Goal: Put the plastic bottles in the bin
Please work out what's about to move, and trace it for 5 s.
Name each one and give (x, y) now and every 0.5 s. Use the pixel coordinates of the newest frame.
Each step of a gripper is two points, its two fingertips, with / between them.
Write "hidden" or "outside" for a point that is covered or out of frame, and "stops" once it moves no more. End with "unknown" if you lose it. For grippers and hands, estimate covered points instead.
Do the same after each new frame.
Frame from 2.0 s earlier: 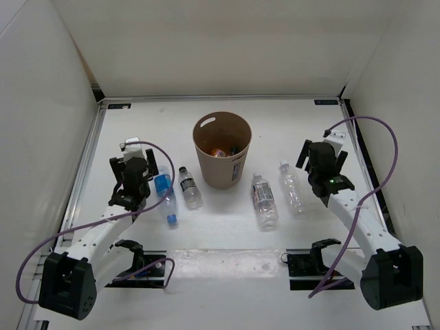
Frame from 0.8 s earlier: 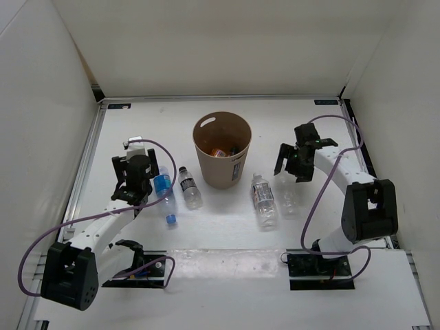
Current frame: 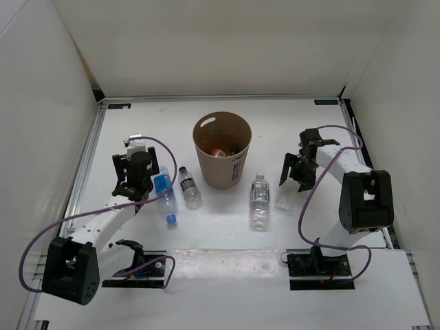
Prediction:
clear unlabelled bottle: (287, 184) (292, 181) (296, 172) (284, 124) (262, 109) (242, 115) (233, 132) (230, 142) stops
large labelled bottle with white cap: (260, 202) (260, 202) (260, 202) (260, 202) (260, 202) (260, 202) (260, 202) (260, 202) (262, 202) (262, 198) (286, 147)
robot's right gripper: (280, 185)/(298, 191) (287, 183)/(297, 187) (292, 180)/(301, 186) (281, 126)/(293, 128) (237, 117)/(251, 115) (236, 121)/(249, 119) (241, 121)/(268, 118) (281, 156)/(303, 161) (254, 192)/(275, 195) (251, 196)/(265, 198) (276, 147)/(291, 148)

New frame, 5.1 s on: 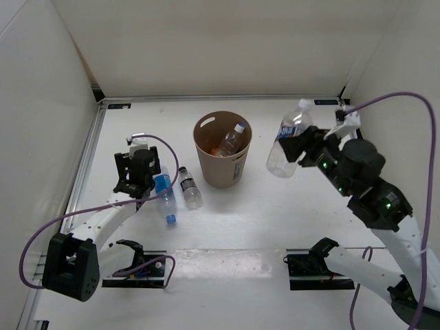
large labelled bottle with white cap: (289, 140) (242, 117) (227, 122) (216, 133) stops
bottle with blue label and blue cap: (165, 195) (165, 195) (165, 195) (165, 195) (165, 195) (165, 195) (165, 195) (165, 195) (159, 164) (188, 124) (221, 110)
robot's left gripper: (125, 166)/(148, 161) (126, 165)/(149, 161) (126, 165)/(149, 161) (126, 164)/(149, 161) (125, 166)/(148, 161) (127, 175)/(150, 167) (147, 174)/(169, 168) (153, 187)/(172, 181) (151, 166)/(165, 161) (169, 108)/(187, 108) (226, 88)/(244, 92)
robot's right gripper: (279, 138)/(295, 138) (232, 112)/(248, 110) (225, 115)/(240, 112) (222, 117)/(246, 112) (297, 148)/(322, 153) (293, 181)/(315, 186) (291, 180)/(312, 187) (287, 181)/(308, 187) (286, 183)/(306, 188) (283, 183)/(303, 188) (277, 188)/(298, 190)

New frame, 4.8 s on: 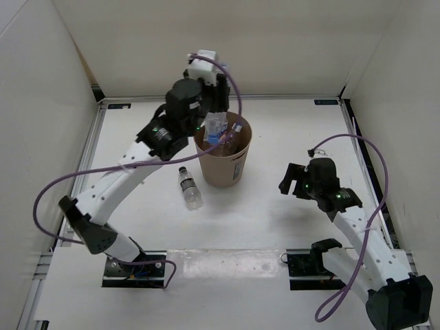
bottle with blue label and blue cap: (217, 103) (227, 119) (237, 134) (239, 137) stops
robot's left gripper: (210, 85)/(229, 88) (226, 90)/(251, 93) (200, 98)/(230, 100) (142, 157)/(167, 148) (155, 183)/(172, 172) (173, 178)/(188, 169) (182, 178)/(192, 173) (176, 175)/(192, 169) (173, 182)/(192, 174) (186, 189)/(200, 182) (184, 187)/(196, 181)

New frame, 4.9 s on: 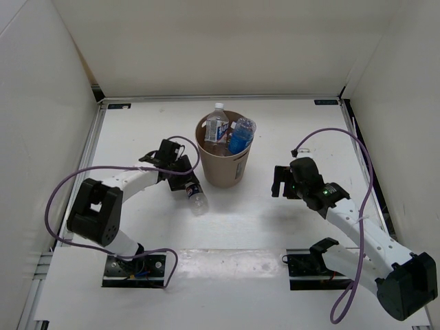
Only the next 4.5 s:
small bottle with black label and black cap: (195, 194) (195, 149) (204, 126) (215, 131) (213, 137) stops
robot's left gripper: (186, 187)/(198, 182) (163, 139)/(178, 134) (200, 104)/(217, 104) (203, 105)/(230, 109) (131, 155)/(160, 151) (119, 189)/(144, 182) (121, 187)/(146, 179) (120, 188)/(145, 180) (139, 180)/(164, 181) (136, 171)/(162, 171)

